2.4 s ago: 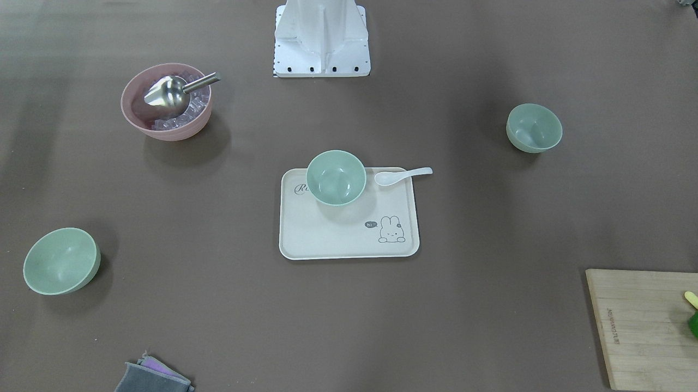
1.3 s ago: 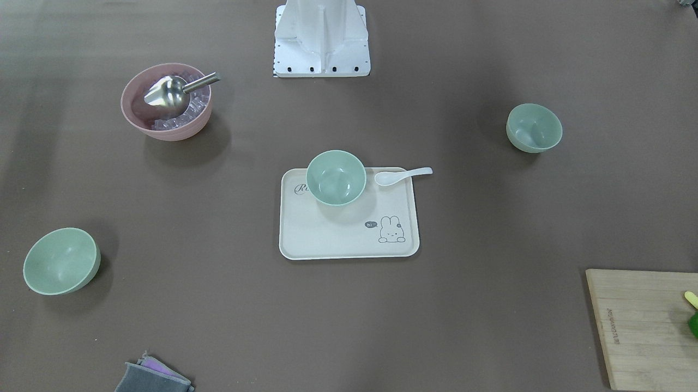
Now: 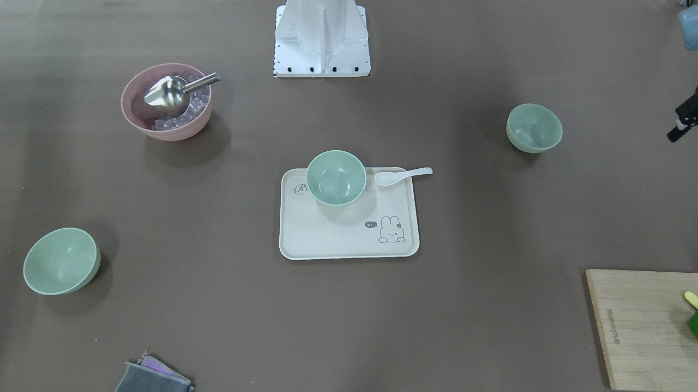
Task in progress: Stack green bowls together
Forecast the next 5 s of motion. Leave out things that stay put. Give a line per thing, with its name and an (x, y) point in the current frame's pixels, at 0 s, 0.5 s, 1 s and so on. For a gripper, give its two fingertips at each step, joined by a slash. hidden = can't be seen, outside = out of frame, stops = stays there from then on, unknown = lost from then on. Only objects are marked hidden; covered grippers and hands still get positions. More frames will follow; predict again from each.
green bowl: (534, 128) (534, 128) (534, 128) (535, 128) (535, 128) (535, 128) (521, 133) (499, 141) (477, 149) (435, 154) (390, 158)
robot's left gripper: outside/(673, 141) (642, 139)/(608, 132) (601, 138)/(568, 133) (578, 138)/(553, 132) (574, 137)/(552, 131) (568, 137)/(552, 132) (555, 133)/(553, 132) (544, 130)/(543, 130) (508, 155)/(507, 155) (447, 161)/(446, 161) (393, 158)/(391, 158)

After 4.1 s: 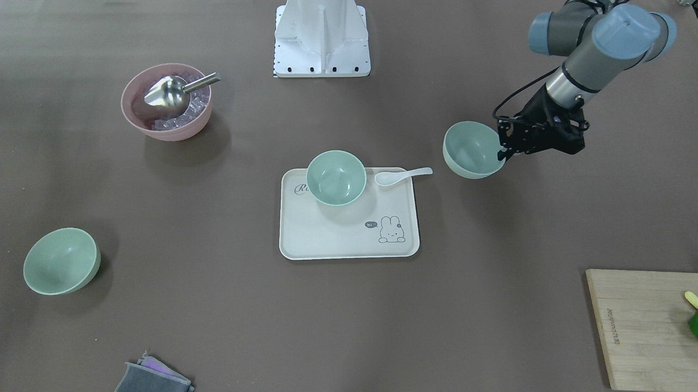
green bowl: (474, 150) (429, 155) (384, 159) (339, 163) (334, 165) (333, 168) (333, 171) (333, 174) stops
robot's left gripper: (502, 158)/(501, 158) (440, 160)/(438, 160) (389, 159)/(387, 159) (369, 164)/(368, 164) (365, 166)/(364, 166) (363, 168)/(362, 168) (362, 173)/(361, 173) (363, 175)/(362, 175) (362, 178)/(361, 178) stops

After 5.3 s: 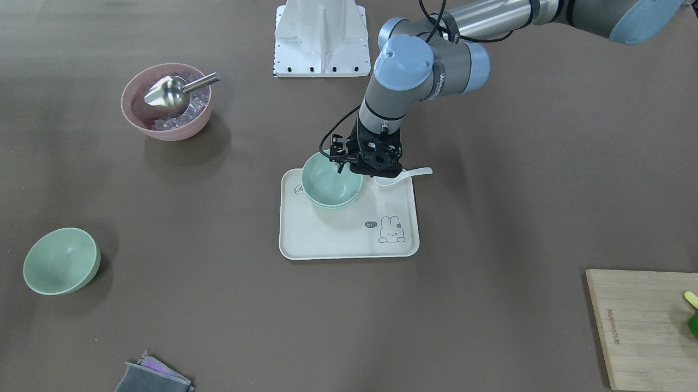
robot's left gripper: (366, 175)/(343, 172) (391, 170)/(350, 164) (489, 178)/(444, 171) (654, 180)/(604, 166) outside/(661, 152) outside/(694, 140) outside outside/(694, 142) outside/(681, 137) stops
robot's right gripper: outside outside outside outside outside outside outside (8, 185)/outside (36, 233)/outside (52, 244)/(11, 244) (49, 252)/(22, 251)

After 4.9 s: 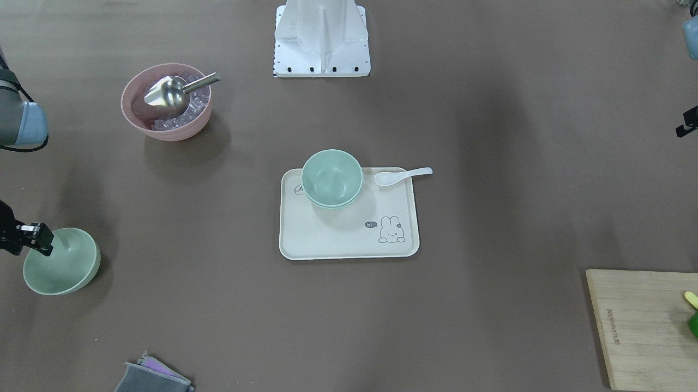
green bowl: (62, 261) (72, 257) (81, 252) (131, 242) (212, 222) (270, 193) (322, 168) (326, 168) (329, 168) stops
robot's right gripper: (49, 251)/(21, 251) (41, 249)/(27, 248) (42, 249)/(40, 249) (93, 245)/(90, 245) (194, 226)/(192, 226) (260, 191)/(258, 192) (291, 172)/(289, 172) (296, 171)/(294, 171) (300, 173)/(298, 173) stops

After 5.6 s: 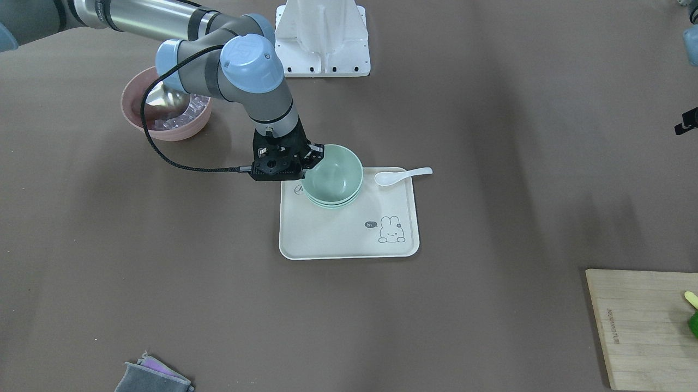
robot's left gripper: outside/(679, 131) outside/(679, 131) outside/(679, 131) outside/(679, 131) outside/(679, 131) outside/(679, 131) outside/(690, 130) outside stops
robot's right gripper: (303, 177)/(301, 177) (305, 176)/(303, 176) (306, 175)/(304, 176) (306, 175)/(304, 176) (317, 175)/(291, 176) (319, 175)/(278, 177) (268, 184)/(226, 184) (201, 192)/(157, 190) (122, 189)/(73, 188) (88, 191)/(37, 188) (66, 197)/(14, 191)

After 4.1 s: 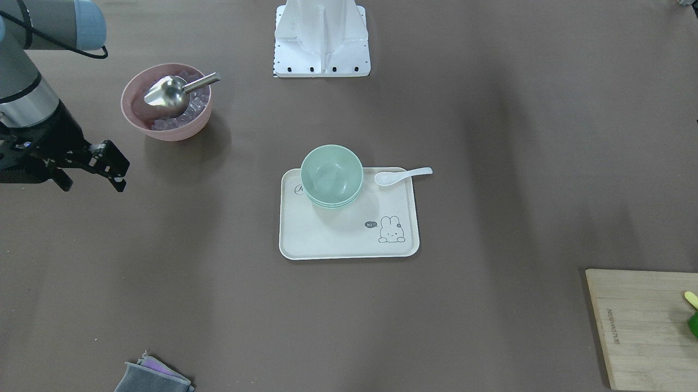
robot's right gripper: (116, 189)/(66, 188) (87, 191)/(36, 188) (65, 197)/(13, 191) (64, 195)/(11, 189) (68, 197)/(15, 191) (69, 197)/(15, 191) (75, 196)/(22, 191) (78, 195)/(25, 191) (83, 196)/(29, 192) (86, 193)/(33, 190) (86, 192)/(34, 188)

